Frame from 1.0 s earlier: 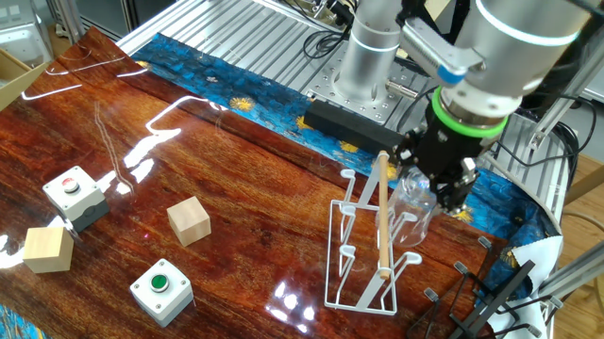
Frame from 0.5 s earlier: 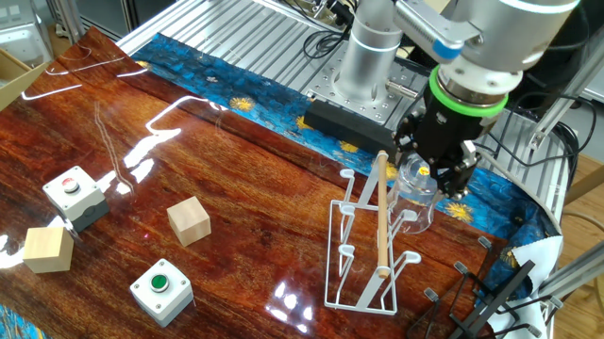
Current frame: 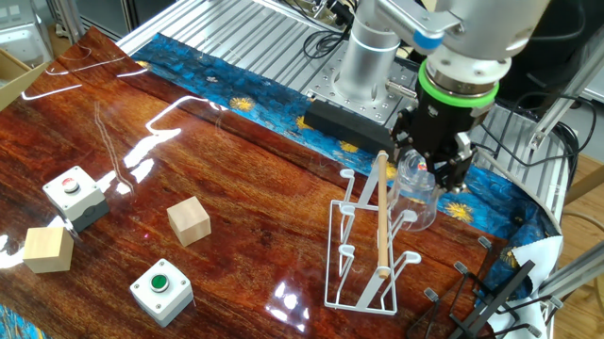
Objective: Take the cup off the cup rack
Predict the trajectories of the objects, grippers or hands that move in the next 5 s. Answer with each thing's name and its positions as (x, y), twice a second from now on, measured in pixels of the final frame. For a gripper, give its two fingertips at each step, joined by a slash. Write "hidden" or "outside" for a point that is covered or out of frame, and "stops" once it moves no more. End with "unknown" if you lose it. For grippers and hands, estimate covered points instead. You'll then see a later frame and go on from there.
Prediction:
clear glass cup: (415, 189) (415, 184) (415, 178) (412, 174) (405, 172) (384, 170) (359, 168) (328, 171) (312, 179) (297, 192) (281, 204)
black two-finger gripper: (398, 157)/(438, 185) (397, 151)/(437, 178) (396, 145)/(437, 171) (394, 141)/(435, 166) (388, 138)/(430, 163) (371, 135)/(412, 158) (345, 135)/(388, 157) (315, 136)/(357, 157) (298, 146)/(340, 166) (280, 161)/(321, 180) (261, 177)/(303, 195)

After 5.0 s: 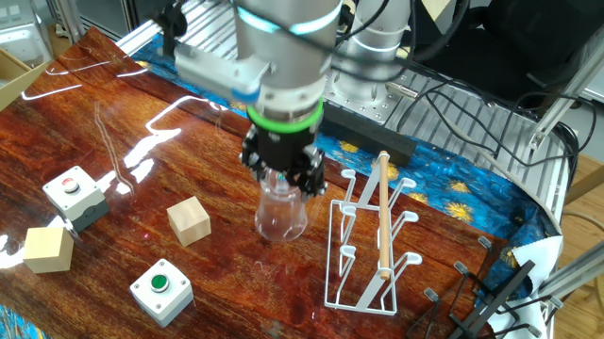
clear glass cup: (281, 204) (279, 222) (277, 234) (276, 242) (274, 247) (274, 249) stops
black two-finger gripper: (261, 177)/(303, 195) (259, 197)/(300, 214) (258, 211)/(297, 228) (257, 220)/(296, 237) (256, 226)/(294, 243) (256, 228)/(293, 245) (254, 228)/(295, 246) (251, 227)/(296, 249) (250, 212)/(296, 233) (248, 200)/(295, 221) (246, 187)/(294, 207)

